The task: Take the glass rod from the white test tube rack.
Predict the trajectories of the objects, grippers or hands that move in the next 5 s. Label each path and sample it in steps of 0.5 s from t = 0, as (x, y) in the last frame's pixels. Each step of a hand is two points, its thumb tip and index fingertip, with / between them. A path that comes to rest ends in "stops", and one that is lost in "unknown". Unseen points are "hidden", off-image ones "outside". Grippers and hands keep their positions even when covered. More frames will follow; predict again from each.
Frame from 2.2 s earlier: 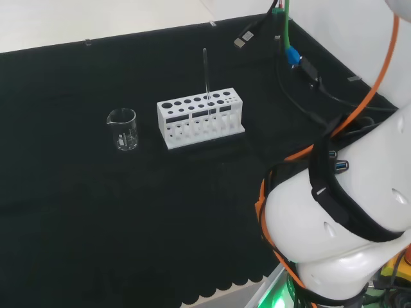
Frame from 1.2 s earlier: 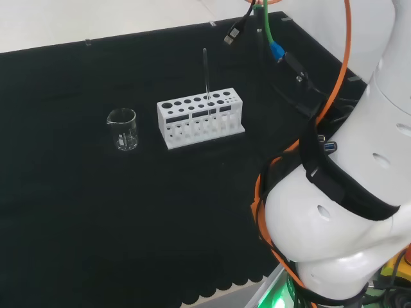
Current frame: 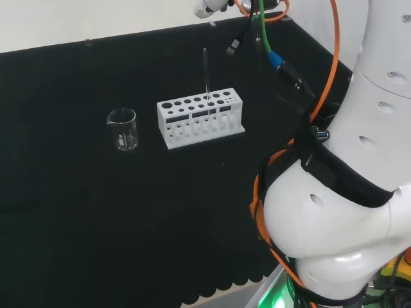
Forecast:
clear glass rod: (207, 88) (207, 88) (207, 88) (207, 88) (207, 88) (207, 88) (207, 88) (207, 88) (207, 85) (207, 77) (210, 66)
robot hand: (200, 13)/(202, 6) (200, 28)/(202, 20) (200, 41)/(202, 33) (201, 49)/(202, 42) (203, 57)/(203, 49) (203, 60)/(203, 52) (203, 61)/(202, 54) (203, 60)/(201, 55) (202, 55)/(200, 51) (204, 46)/(201, 42) (209, 36)/(205, 32)

